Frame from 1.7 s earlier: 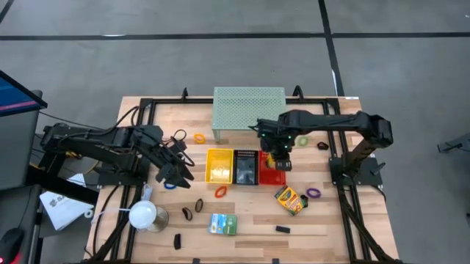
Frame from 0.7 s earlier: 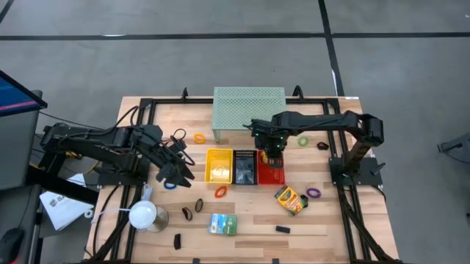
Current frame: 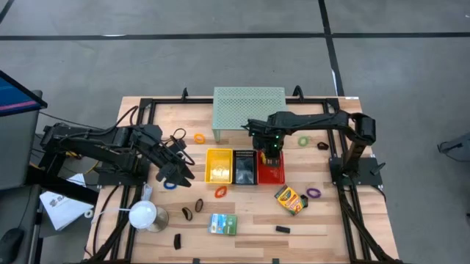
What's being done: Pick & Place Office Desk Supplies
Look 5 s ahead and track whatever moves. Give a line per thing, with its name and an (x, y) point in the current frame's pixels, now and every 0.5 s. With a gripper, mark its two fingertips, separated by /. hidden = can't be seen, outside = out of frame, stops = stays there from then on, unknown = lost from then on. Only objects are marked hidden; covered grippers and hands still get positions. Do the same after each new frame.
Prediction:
robot's left gripper: (194, 179)/(191, 186) (195, 179)/(191, 186) (195, 179)/(191, 186) (195, 179)/(191, 186) (195, 179)/(191, 186) (195, 179)/(191, 186) (195, 179)/(191, 186) (192, 186)/(187, 194) (196, 200)/(202, 206) (206, 218)/(217, 220) (204, 225)/(215, 226)
robot's right gripper: (270, 159)/(270, 154) (269, 161)/(269, 154) (268, 159)/(268, 150) (267, 158)/(268, 149) (266, 153)/(267, 144) (267, 152)/(268, 143) (278, 154)/(280, 144) (291, 179)/(295, 170) (292, 183)/(297, 174) (303, 193)/(305, 183) (305, 197)/(306, 186)

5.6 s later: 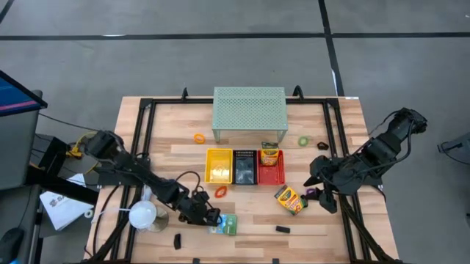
yellow crayon box with blue-green back: (222, 224) (225, 224) (228, 223) (233, 217) (251, 193) (262, 171) (262, 154) (256, 140) stops
robot's left gripper: (206, 226)/(217, 227) (211, 230)/(216, 230) (220, 230)/(220, 230) (237, 222)/(237, 222) (251, 194)/(251, 194) (263, 166)/(263, 166) (264, 151)/(264, 151) (257, 136)/(257, 136) stops
robot's right gripper: (304, 198)/(304, 186) (304, 198)/(304, 186) (304, 198)/(304, 186) (306, 204)/(304, 192) (303, 210)/(300, 196) (287, 197)/(285, 183) (275, 171)/(277, 155) (266, 159)/(270, 142) (258, 148)/(263, 132) (255, 144)/(262, 128) (253, 143)/(258, 130)

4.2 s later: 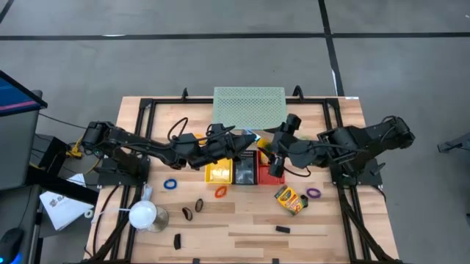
yellow crayon box with blue-green back: (256, 139) (256, 138) (255, 136) (265, 131) (273, 130) (275, 143) (277, 157) (278, 167) (272, 166) (267, 166) (266, 166)
robot's left gripper: (257, 135)/(257, 135) (256, 134)/(256, 134) (256, 133)/(256, 133) (255, 141)/(254, 138) (228, 136)/(221, 136) (220, 146)/(215, 149) (223, 154)/(219, 157) (224, 156)/(221, 160) stops
robot's right gripper: (258, 145)/(264, 129) (253, 145)/(259, 129) (253, 141)/(256, 133) (258, 137)/(261, 129) (273, 138)/(276, 131) (274, 158)/(277, 152) (275, 167)/(278, 163) (276, 168)/(279, 163) (270, 166)/(272, 162) (264, 167)/(267, 163) (265, 167)/(268, 163)

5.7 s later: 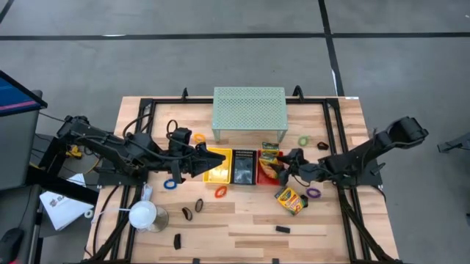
robot's left gripper: (226, 158)/(222, 162) (225, 157)/(222, 161) (225, 157)/(222, 161) (231, 163)/(229, 168) (233, 170)/(232, 175) stops
robot's right gripper: (270, 164)/(275, 158) (279, 161)/(283, 156) (277, 168)/(280, 162) (282, 161)/(285, 155) (282, 156)/(284, 152) (281, 155)/(283, 151) (280, 155)/(282, 150) (279, 154)/(281, 150) (278, 156)/(279, 151) (279, 158)/(280, 153) (279, 157)/(280, 155)

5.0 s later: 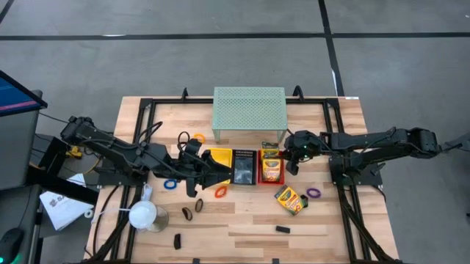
robot's right gripper: (279, 157)/(280, 155) (281, 155)/(281, 155) (293, 172)/(293, 172) (303, 198)/(304, 194) (287, 177)/(289, 174) (277, 166)/(277, 166) (271, 160)/(271, 160) (273, 162)/(273, 162) (272, 164)/(272, 164) (273, 169)/(273, 169) (289, 222)/(289, 221)

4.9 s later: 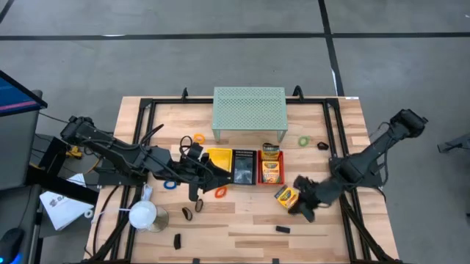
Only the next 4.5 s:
yellow crayon box: (290, 200) (290, 200) (290, 200) (290, 200) (290, 200) (290, 200) (288, 201) (285, 204) (280, 204) (274, 182)
robot's right gripper: (288, 213)/(288, 213) (298, 235)/(297, 226) (295, 224)/(302, 216) (295, 206)/(305, 203) (293, 196)/(302, 193) (290, 199)/(298, 195) (287, 205)/(294, 201) (288, 206)/(292, 204) (283, 209)/(283, 208) (277, 180)/(277, 180)

